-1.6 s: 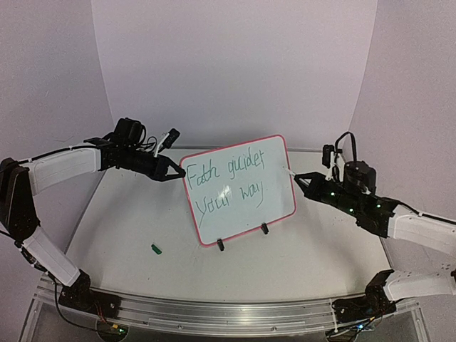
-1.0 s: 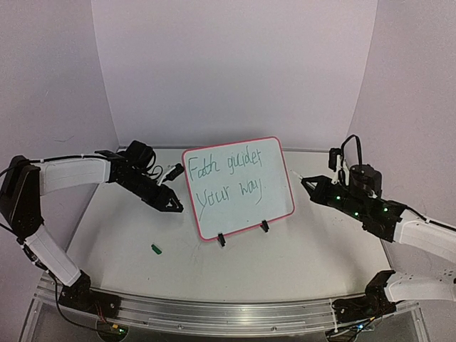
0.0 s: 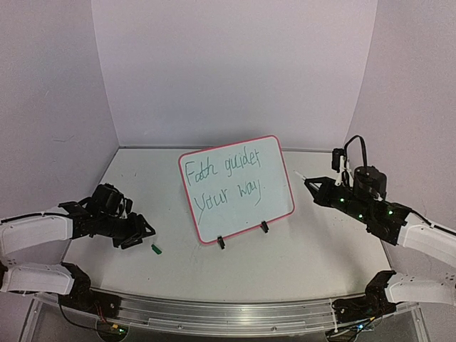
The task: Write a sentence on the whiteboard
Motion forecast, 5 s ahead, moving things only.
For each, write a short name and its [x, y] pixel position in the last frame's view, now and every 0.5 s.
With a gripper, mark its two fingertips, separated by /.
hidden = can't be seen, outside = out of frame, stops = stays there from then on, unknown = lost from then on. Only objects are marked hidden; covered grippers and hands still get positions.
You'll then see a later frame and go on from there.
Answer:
green marker cap: [156, 249] [158, 249] [161, 249] [167, 250] hidden hidden hidden hidden hidden hidden hidden
white marker pen: [307, 180] [306, 182] [305, 184] [306, 187] stops
left gripper: [142, 242]/[155, 232] [150, 245]/[162, 237] [160, 247]/[170, 241] [169, 247]/[178, 244] [165, 257]/[174, 252] [169, 264]/[178, 258] [168, 262]/[177, 251] [171, 262]/[179, 251] [173, 264]/[179, 252] [167, 267]/[173, 255] [164, 266]/[169, 255]
right gripper: [304, 183]/[306, 179] [303, 185]/[306, 181] [302, 187]/[305, 183] [303, 190]/[306, 186] stops

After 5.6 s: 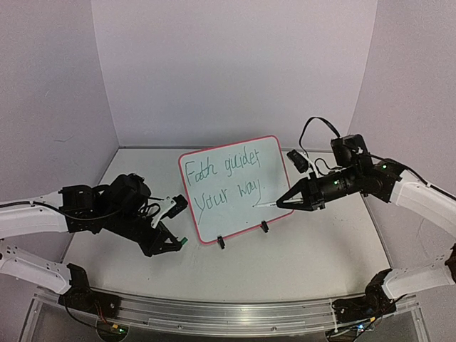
green marker cap: [183, 242] [204, 248] [213, 251] [215, 252] [216, 253] [218, 252] [219, 250] [222, 251] [224, 251] [228, 247] [237, 247]
white marker pen: [278, 203] [260, 224] [250, 234] [247, 237] [246, 238] [245, 238] [242, 239] [240, 241] [241, 242] [245, 238] [253, 241]
left gripper: [180, 249]/[182, 244] [198, 255]/[201, 250] [206, 257]/[209, 253] [208, 258]/[211, 254] [209, 260]/[212, 255] [211, 258]/[214, 254] [213, 257]/[216, 252] [215, 257]/[218, 252] [217, 258]/[220, 253] [215, 233]/[217, 227] [190, 208]/[191, 203]
right gripper: [278, 207]/[276, 202] [261, 227]/[259, 222] [252, 237]/[249, 232] [248, 240]/[245, 235] [247, 241]/[244, 236] [245, 241]/[242, 236] [242, 243]/[239, 238] [240, 245]/[237, 240] [240, 246]/[237, 241] [246, 242]/[243, 237] [254, 245]/[251, 240]

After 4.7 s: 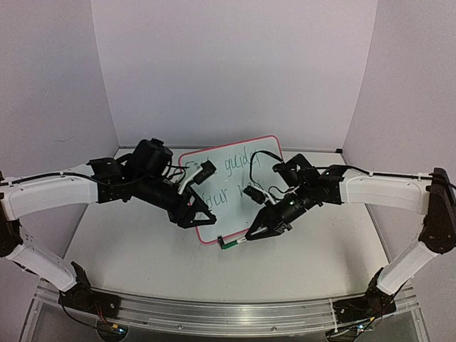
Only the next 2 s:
green marker cap: [229, 245] [241, 248] [251, 248] [253, 239] [254, 234]
white marker pen: [247, 237] [257, 243] [266, 247] [269, 244] [270, 243]
left gripper: [214, 224]/[215, 217] [178, 201]/[179, 196] [145, 182]/[146, 177] [123, 179]/[126, 171] [104, 175]/[107, 163]
right gripper: [248, 240]/[245, 236] [257, 247]/[254, 243] [270, 247]/[268, 242] [303, 216]/[298, 209] [332, 192]/[327, 180]

